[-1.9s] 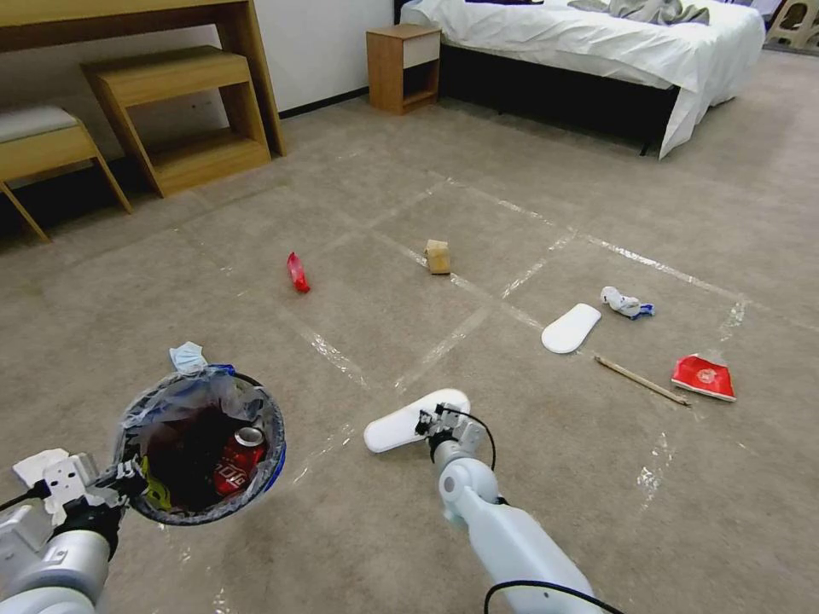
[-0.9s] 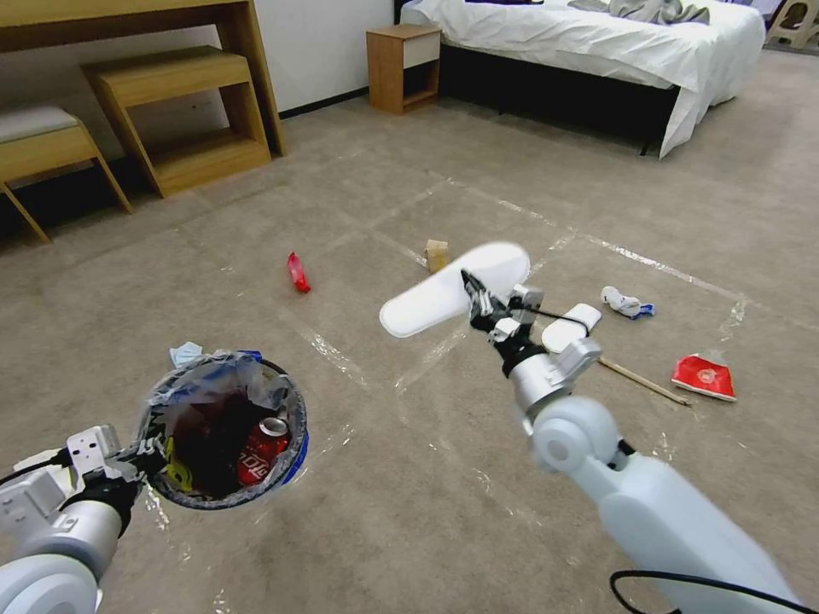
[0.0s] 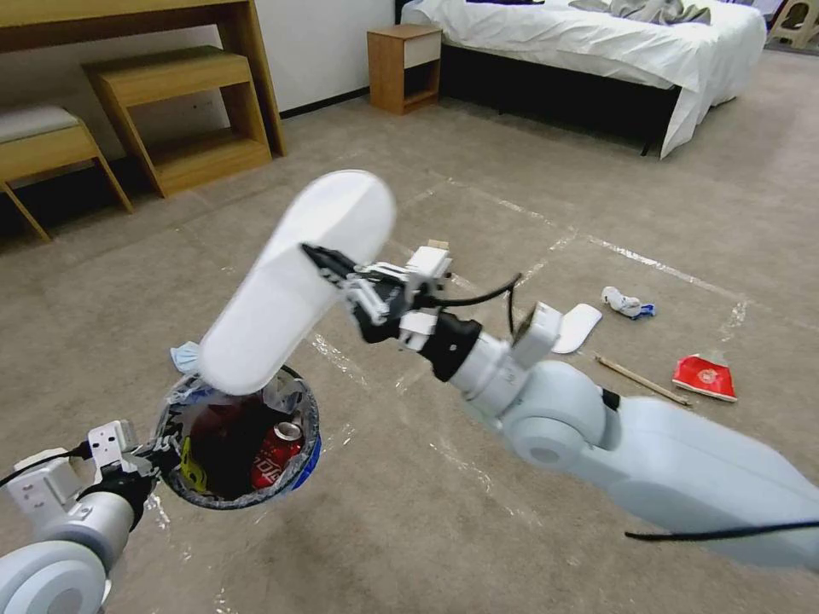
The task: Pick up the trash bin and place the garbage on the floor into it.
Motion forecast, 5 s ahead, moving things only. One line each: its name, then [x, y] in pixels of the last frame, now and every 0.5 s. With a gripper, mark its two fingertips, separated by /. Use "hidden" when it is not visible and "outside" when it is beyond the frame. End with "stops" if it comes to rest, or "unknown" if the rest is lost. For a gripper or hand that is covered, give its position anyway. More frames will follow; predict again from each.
blue trash bin with plastic liner: [238, 436] [232, 440] [228, 436] [223, 430] [222, 426] [224, 422] [225, 422] [226, 422] [226, 423] [224, 424] [215, 428]
white slipper: [298, 279] [242, 331] [260, 337] [263, 345] [265, 365] [265, 386] [261, 395] [256, 404] [256, 417] [261, 433] [252, 438]
robot's left gripper: [177, 428]/[178, 428] [170, 434]/[171, 434] [168, 432]/[169, 432] [160, 429]/[161, 428] [158, 426]/[159, 425] [160, 423]/[162, 423] [163, 424]/[164, 424] [163, 425]/[164, 424] [162, 424]/[163, 423] [161, 426]/[162, 425] [151, 429]/[152, 428]
robot's right gripper: [313, 248]/[313, 248] [251, 302]/[251, 303] [258, 317]/[258, 318] [260, 323]/[259, 324] [262, 348]/[262, 349] [264, 369]/[264, 369] [250, 376]/[250, 377] [241, 376]/[240, 379] [257, 355]/[239, 397] [279, 320]/[245, 390] [368, 187]/[303, 220]

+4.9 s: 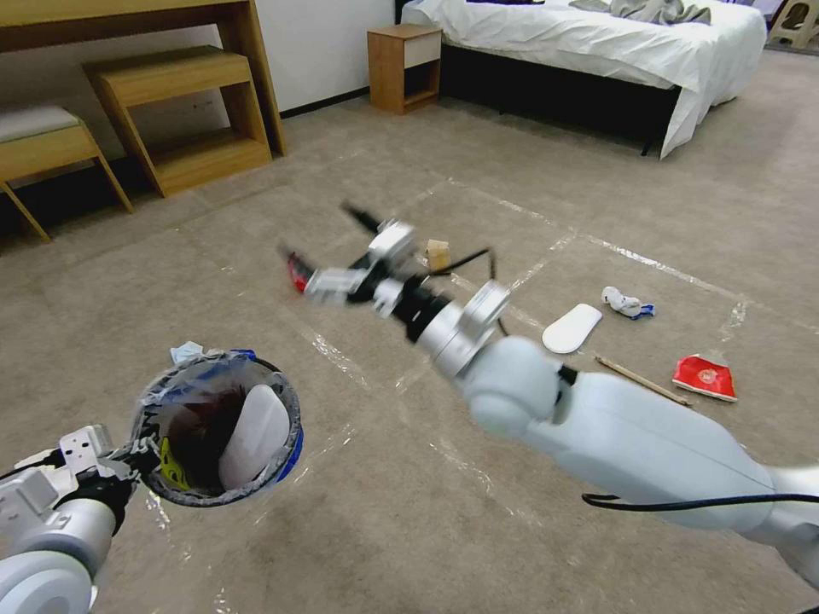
blue trash bin with plastic liner: [218, 427] [205, 431] [190, 428] [181, 427] [180, 430] [179, 433] [179, 432] [179, 430] [179, 429] [180, 429] [186, 432]
white slipper: [255, 437] [241, 439] [228, 437] [220, 436] [220, 438] [219, 440] [219, 438] [219, 437] [219, 436] [220, 436] [224, 440]
white slipper: [571, 329] [571, 329] [571, 329] [571, 329] [571, 329] [576, 340] [579, 352] [584, 367] [589, 383] [595, 399] [604, 416]
robot's left gripper: [155, 430]/[156, 429] [138, 431]/[139, 430] [121, 430]/[123, 430] [109, 432]/[111, 431] [110, 437]/[111, 437] [110, 439]/[111, 438] [109, 437]/[110, 436] [108, 436]/[110, 435] [109, 436]/[111, 435] [110, 435]/[111, 434] [118, 437]/[119, 437]
robot's right gripper: [339, 214]/[277, 259] [526, 144]/[467, 141] [682, 180]/[621, 163] [704, 307]/[629, 299] [647, 347]/[581, 345] [636, 348]/[572, 348] [629, 352]/[566, 351] [625, 352]/[563, 352] [623, 353]/[561, 352] [618, 354]/[557, 353] [613, 349]/[554, 349]

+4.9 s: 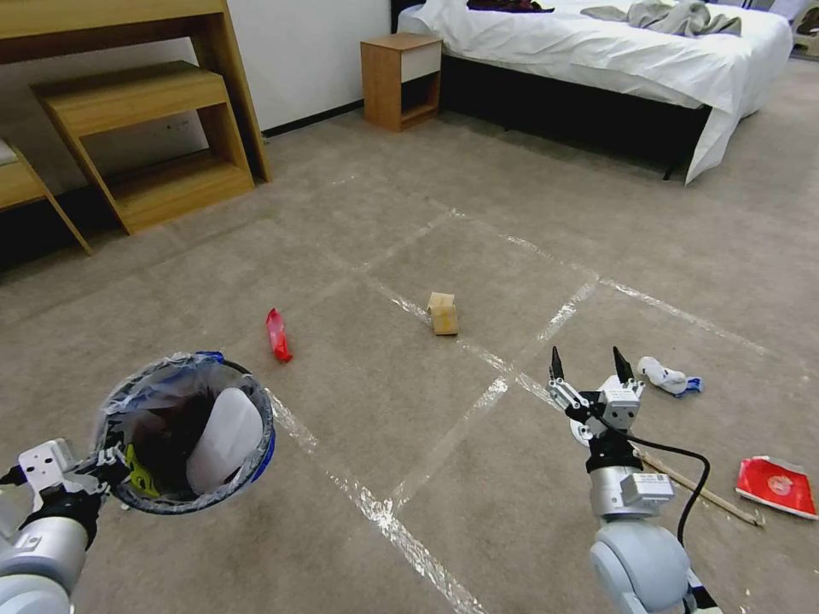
white slipper: [603, 412] [608, 430] [617, 445] [625, 461] [631, 474] [633, 481] stops
robot's right gripper: [615, 350]/[555, 350] [610, 349]/[553, 348] [606, 350]/[549, 350] [605, 350]/[549, 350] [609, 351]/[550, 350] [612, 351]/[549, 350] [613, 350]/[549, 348] [617, 349]/[552, 347] [646, 358]/[581, 350] [696, 437]/[632, 416] [697, 494]/[636, 477]

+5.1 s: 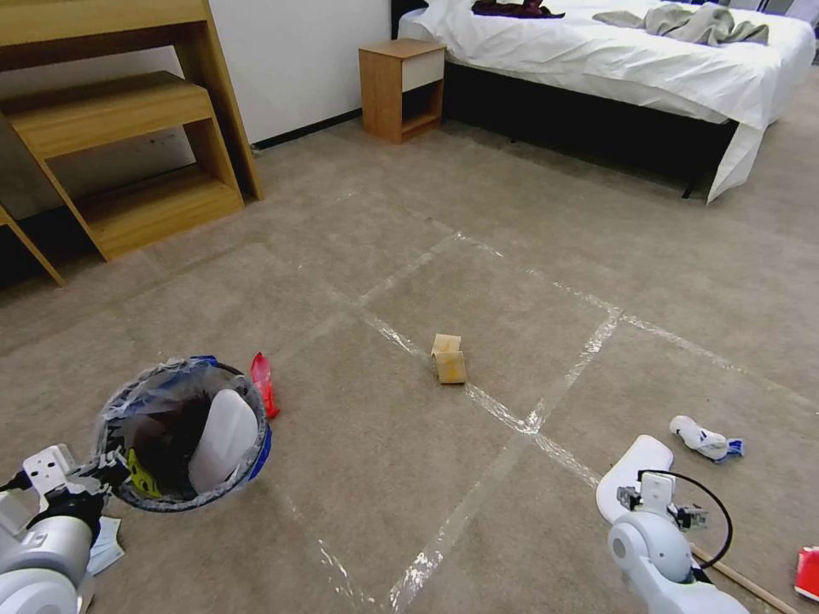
robot's right gripper: [695, 503]/[634, 485] [655, 503]/[600, 491] [641, 500]/[590, 488] [646, 502]/[594, 491] [646, 503]/[595, 492] [648, 503]/[597, 492] [655, 499]/[606, 489] [651, 498]/[609, 489] [649, 498]/[608, 490] [640, 498]/[606, 492] [627, 501]/[619, 499]

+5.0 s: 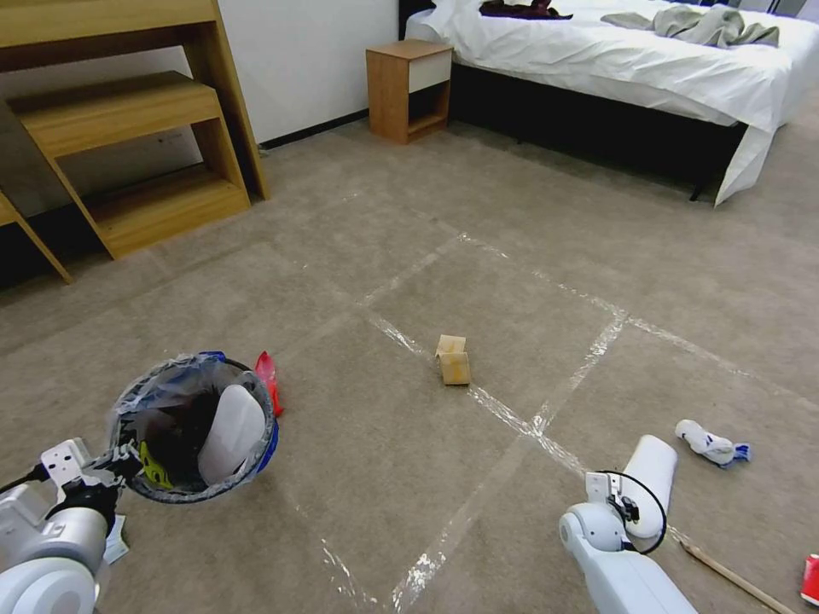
blue trash bin with plastic liner: [193, 429] [196, 427] [197, 427] [198, 426] [206, 429] [226, 433] [238, 436] [245, 436] [249, 434] [249, 429] [248, 425]
white slipper: [232, 436] [234, 435] [235, 435] [236, 435] [243, 438] [261, 444] [272, 448] [283, 447] [289, 445] [290, 440] [290, 436]
white slipper: [648, 486] [649, 489] [655, 462] [645, 410] [569, 264] [494, 167] [369, 157] [231, 225] [156, 284] [176, 329] [196, 373]
robot's left gripper: [131, 435]/[132, 435] [133, 435]/[134, 435] [134, 434]/[135, 434] [133, 433]/[134, 432] [140, 433]/[141, 433] [165, 433]/[166, 432] [177, 434]/[178, 433] [194, 429]/[195, 428] [192, 425]/[193, 424] stops
robot's right gripper: [627, 501]/[619, 499] [631, 503]/[631, 503] [648, 483]/[648, 483] [648, 438]/[647, 438] [579, 302]/[579, 302] [519, 230]/[519, 230] [404, 233]/[404, 233] [278, 282]/[278, 282] [202, 353]/[202, 353] [235, 392]/[235, 392] [247, 410]/[247, 410]

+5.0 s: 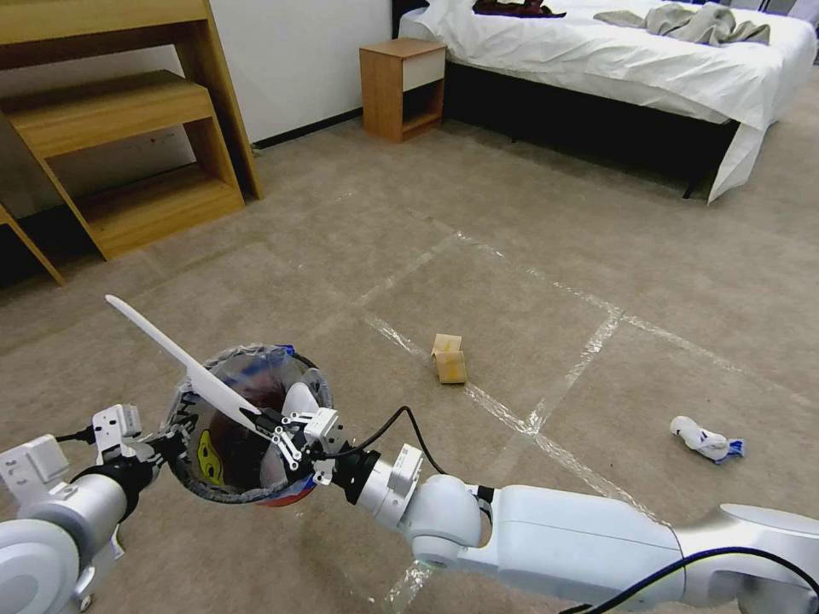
blue trash bin with plastic liner: [248, 425] [250, 423] [250, 425] [247, 423] [246, 426] [237, 423] [216, 419] [200, 421] [194, 426] stops
white slipper: [290, 436] [290, 435] [292, 436] [289, 435] [288, 437] [281, 434] [259, 429] [243, 429] [239, 433] stops
white slipper: [196, 373] [201, 386] [237, 441] [234, 441] [233, 443] [226, 440] [205, 436] [188, 439] [183, 445] stops
robot's left gripper: [192, 419]/[194, 419] [192, 418]/[193, 417] [193, 418]/[194, 418] [191, 419]/[192, 418] [187, 421]/[188, 421] [183, 420]/[184, 419] [151, 418]/[152, 417] [136, 419]/[137, 419] [129, 425]/[131, 424] [122, 431]/[124, 431] [122, 428]/[123, 428]
robot's right gripper: [247, 410]/[247, 410] [248, 419]/[247, 421] [264, 408]/[237, 439] [278, 395]/[238, 439] [314, 320]/[263, 358] [365, 222]/[307, 241] [605, 94]/[537, 93] [764, 170]/[681, 161] [752, 282]/[676, 266] [710, 337]/[634, 322] [700, 336]/[624, 324]

